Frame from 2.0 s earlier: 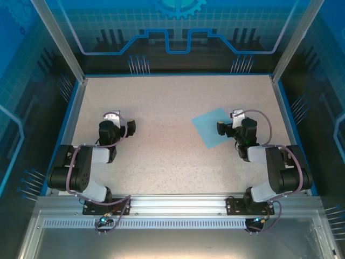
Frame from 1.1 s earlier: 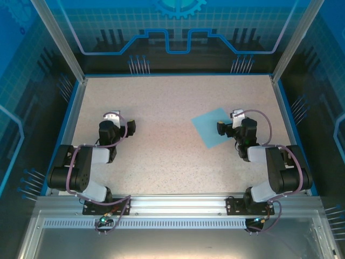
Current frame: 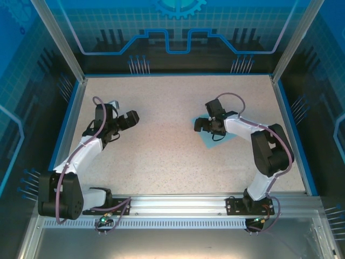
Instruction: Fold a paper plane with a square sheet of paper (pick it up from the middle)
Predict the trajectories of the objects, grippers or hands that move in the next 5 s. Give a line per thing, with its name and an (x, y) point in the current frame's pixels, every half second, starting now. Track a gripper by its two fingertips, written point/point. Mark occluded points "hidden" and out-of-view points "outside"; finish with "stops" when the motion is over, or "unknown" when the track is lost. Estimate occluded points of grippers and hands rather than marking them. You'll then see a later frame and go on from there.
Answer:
light blue paper sheet: (215, 128) (211, 131) (195, 142) (193, 143) (193, 143) (193, 143) (193, 142) (185, 139) (175, 135) (176, 141) (177, 142)
robot's left gripper: (120, 122)/(135, 116) (123, 127)/(139, 120) (126, 128)/(141, 121) (129, 129)/(143, 121) (129, 130)/(144, 122) (129, 130)/(144, 122) (129, 132)/(144, 124) (133, 134)/(147, 126) (144, 135)/(155, 129) (156, 139)/(164, 135) (157, 139)/(165, 135)
robot's right gripper: (198, 128)/(215, 130) (186, 138)/(203, 141) (170, 147)/(188, 147) (182, 143)/(200, 138) (183, 144)/(199, 139) (183, 146)/(199, 141) (185, 144)/(197, 141) (176, 135)/(179, 135) (174, 138)/(177, 138) (178, 141)/(182, 142) (178, 142)/(183, 142)

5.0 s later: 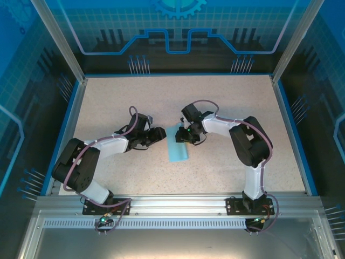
robot's left gripper: (157, 139)/(165, 135) (155, 139)/(162, 135) (153, 139)/(161, 135) (154, 139)/(161, 135) (161, 140)/(166, 138) (168, 137)/(168, 137) stops
robot's right gripper: (178, 142)/(183, 142) (177, 142)/(183, 142) (176, 142)/(184, 142) (176, 143)/(184, 143) (176, 143)/(184, 143) (176, 143)/(184, 143) (176, 143)/(184, 143) (176, 143)/(184, 143) (176, 143)/(184, 143) (173, 139)/(185, 140) (172, 135)/(177, 135)

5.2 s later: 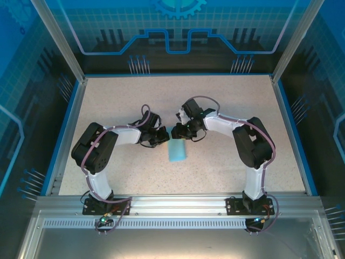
robot's right gripper: (173, 138)/(177, 138) (176, 141)/(180, 142) (178, 147)/(182, 148) (178, 151)/(181, 152) (181, 160)/(183, 160) (181, 151)/(184, 152) (176, 133)/(178, 133) (182, 133)/(184, 134) (180, 127)/(182, 128) (181, 126)/(183, 126) (181, 141)/(182, 141)

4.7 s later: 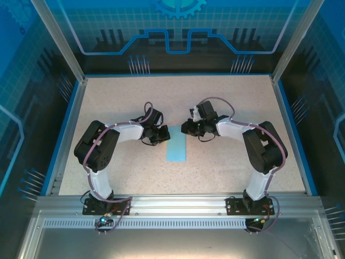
robot's left gripper: (168, 139)/(168, 139) (167, 139)/(167, 139) (170, 131)/(172, 130) (178, 132)/(179, 131) (182, 131)/(183, 131) (180, 133)/(180, 133) (180, 134)/(180, 133) (180, 133)/(182, 132) (179, 134)/(180, 133) stops
robot's right gripper: (181, 131)/(183, 131) (181, 143)/(182, 143) (176, 147)/(177, 148) (184, 144)/(186, 145) (186, 145)/(188, 145) (182, 145)/(183, 145) (178, 143)/(179, 143) (177, 143)/(178, 143) (175, 144)/(176, 144) (173, 148)/(174, 148) (173, 158)/(174, 158)

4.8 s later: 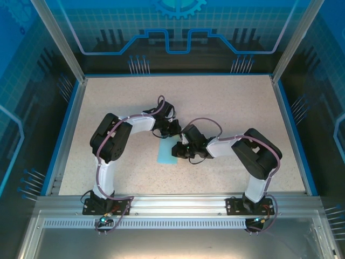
robot's left gripper: (179, 134)/(179, 134) (179, 134)/(179, 134) (179, 133)/(180, 133) (176, 130)/(178, 129) (174, 152)/(174, 152) (171, 155)/(171, 155) (169, 156)/(169, 156) (169, 156)/(169, 156) (169, 156)/(169, 156) (165, 153)/(170, 151) (145, 148)/(155, 143)
robot's right gripper: (172, 154)/(173, 154) (174, 160)/(175, 160) (178, 161)/(179, 162) (187, 138)/(189, 139) (174, 139)/(175, 139) (174, 142)/(175, 142) (174, 141)/(175, 141) (174, 135)/(175, 135) (176, 125)/(177, 125) (181, 120)/(188, 122) (170, 142)/(182, 139)

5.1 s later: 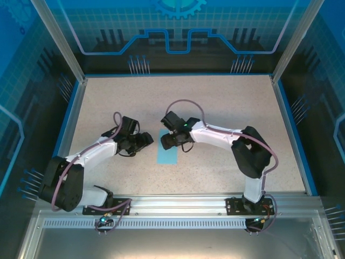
robot's left gripper: (140, 149)/(150, 142) (130, 152)/(143, 141) (130, 152)/(143, 140) (130, 152)/(144, 141) (137, 153)/(148, 143) (149, 155)/(157, 149) (150, 156)/(157, 151) (145, 157)/(154, 151) (144, 157)/(152, 151) (145, 157)/(154, 151) (148, 156)/(156, 150)
robot's right gripper: (167, 144)/(179, 139) (160, 156)/(174, 145) (161, 157)/(173, 148) (164, 154)/(173, 148) (167, 151)/(174, 147) (168, 149)/(174, 147) (167, 145)/(174, 143) (157, 134)/(172, 128) (159, 140)/(174, 134) (162, 139)/(173, 135) (162, 138)/(173, 134)

